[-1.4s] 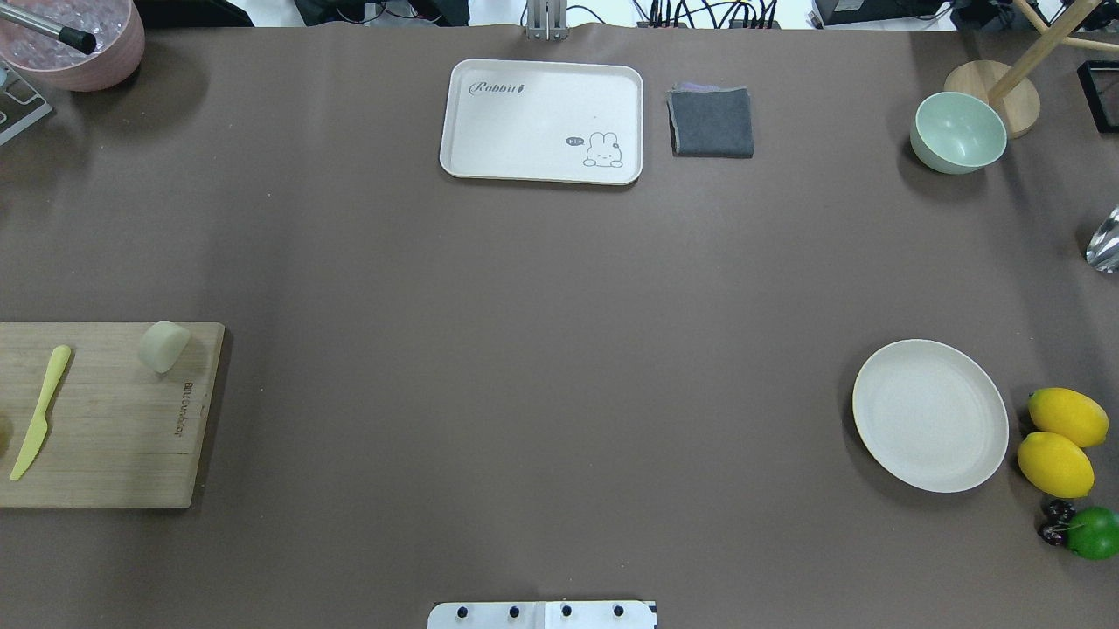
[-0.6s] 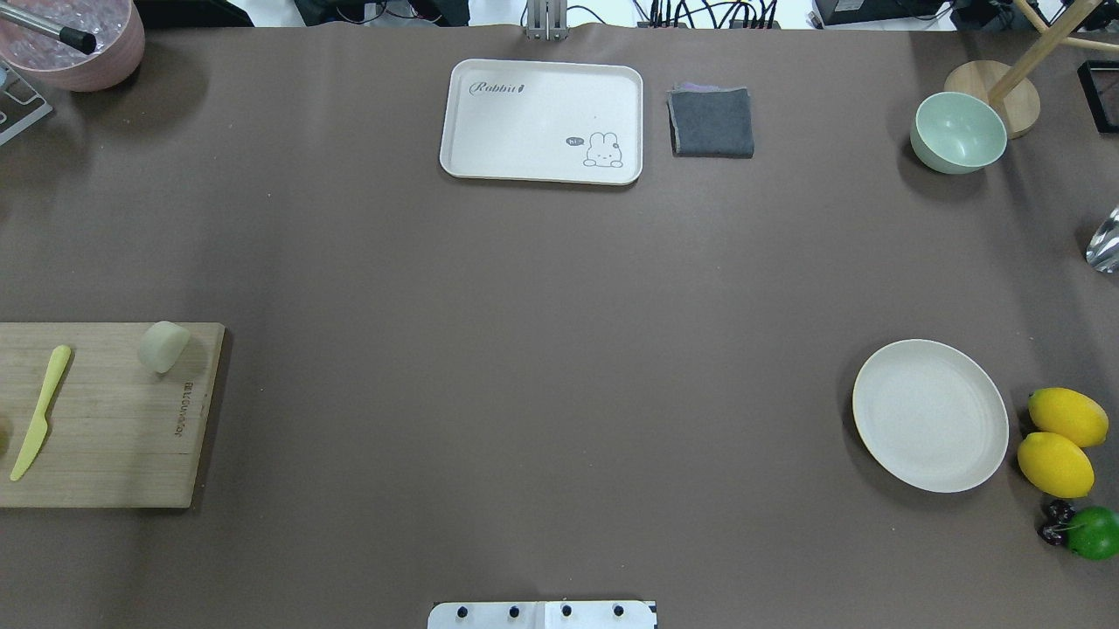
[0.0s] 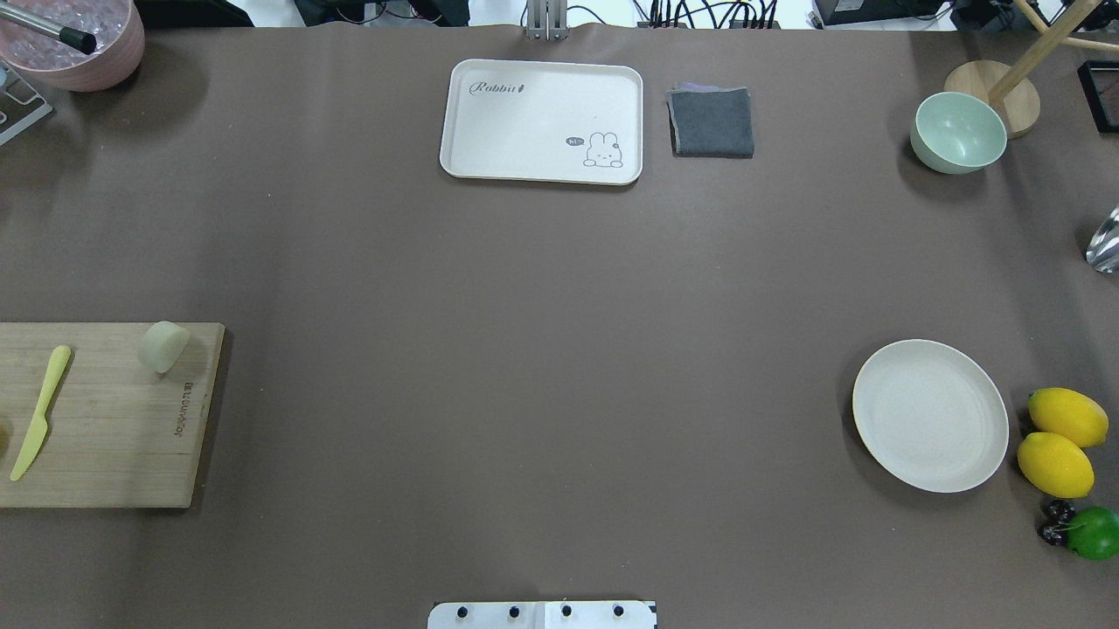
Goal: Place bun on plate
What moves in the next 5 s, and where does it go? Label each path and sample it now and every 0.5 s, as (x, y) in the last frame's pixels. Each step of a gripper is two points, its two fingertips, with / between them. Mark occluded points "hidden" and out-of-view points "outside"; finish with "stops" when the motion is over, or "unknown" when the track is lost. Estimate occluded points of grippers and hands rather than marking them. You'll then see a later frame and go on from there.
round white plate: (930, 416) (930, 416) (930, 416) (930, 416) (930, 416) (930, 416) (930, 416) (926, 415) (916, 414) (866, 388) (731, 357)
robot's left gripper: outside outside outside outside outside outside outside outside outside outside outside/(41, 279)
robot's right gripper: outside outside outside outside (1044, 291)/(1092, 281) (987, 336)/(1032, 324) (967, 359)/(1015, 344) (952, 390)/(986, 377) (955, 389)/(964, 386) (927, 372)/(932, 370) (803, 329)/(806, 329)

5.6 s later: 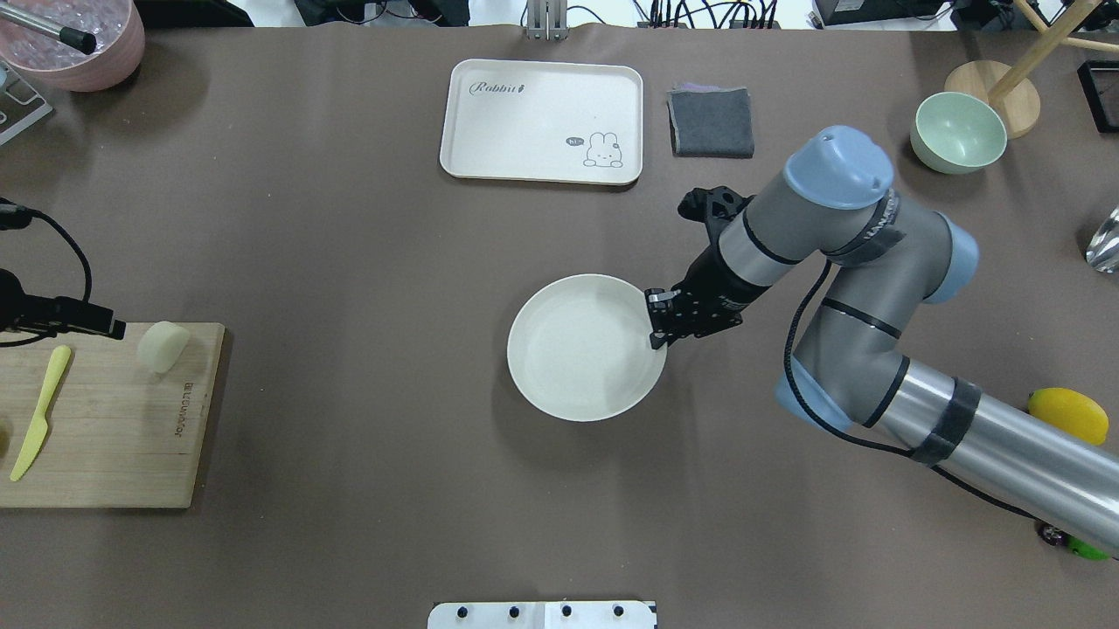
round white plate: (586, 348) (531, 348) (508, 360) (501, 366) stops
pale steamed bun: (163, 346) (163, 346) (163, 346) (161, 344) (160, 341) (171, 335) (264, 277) (380, 291) (500, 335) (501, 344) (500, 349)
robot's left gripper: (59, 330)/(122, 333) (112, 368)/(171, 377) (126, 355)/(178, 376) (133, 329)/(181, 355) (142, 331)/(175, 349) (161, 332)/(182, 343) (248, 269)/(270, 277) (412, 283)/(438, 287) (490, 335)/(516, 338) (488, 342)/(515, 345) (485, 346)/(520, 350)
robot's right gripper: (656, 343)/(659, 344) (594, 347)/(597, 348) (574, 359)/(577, 359) (566, 369)/(570, 369) (550, 356)/(580, 362) (570, 306)/(628, 322) (672, 237)/(728, 257) (804, 221)/(857, 234) (865, 228)/(916, 235) (871, 233)/(922, 239) (873, 235)/(924, 241)

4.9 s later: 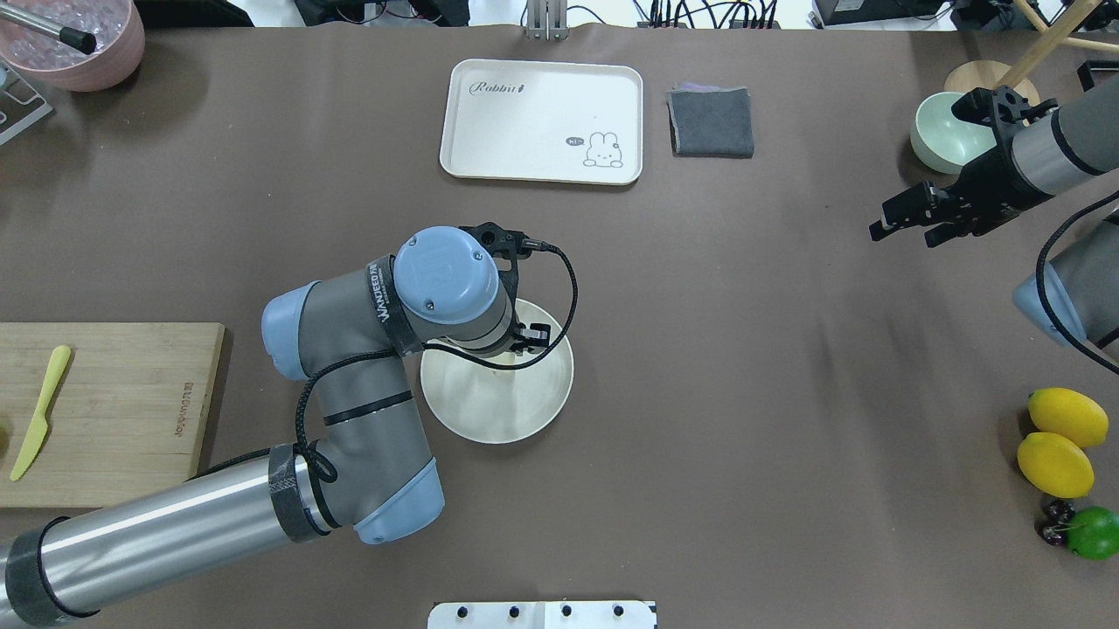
robot's left gripper: (486, 346)/(519, 350) (451, 315)/(506, 322) (257, 230)/(321, 251) outside/(24, 224) outside outside outside outside stops
robot's right gripper: (872, 235)/(923, 241) (889, 230)/(940, 236) (995, 213)/(1048, 210) outside outside stops

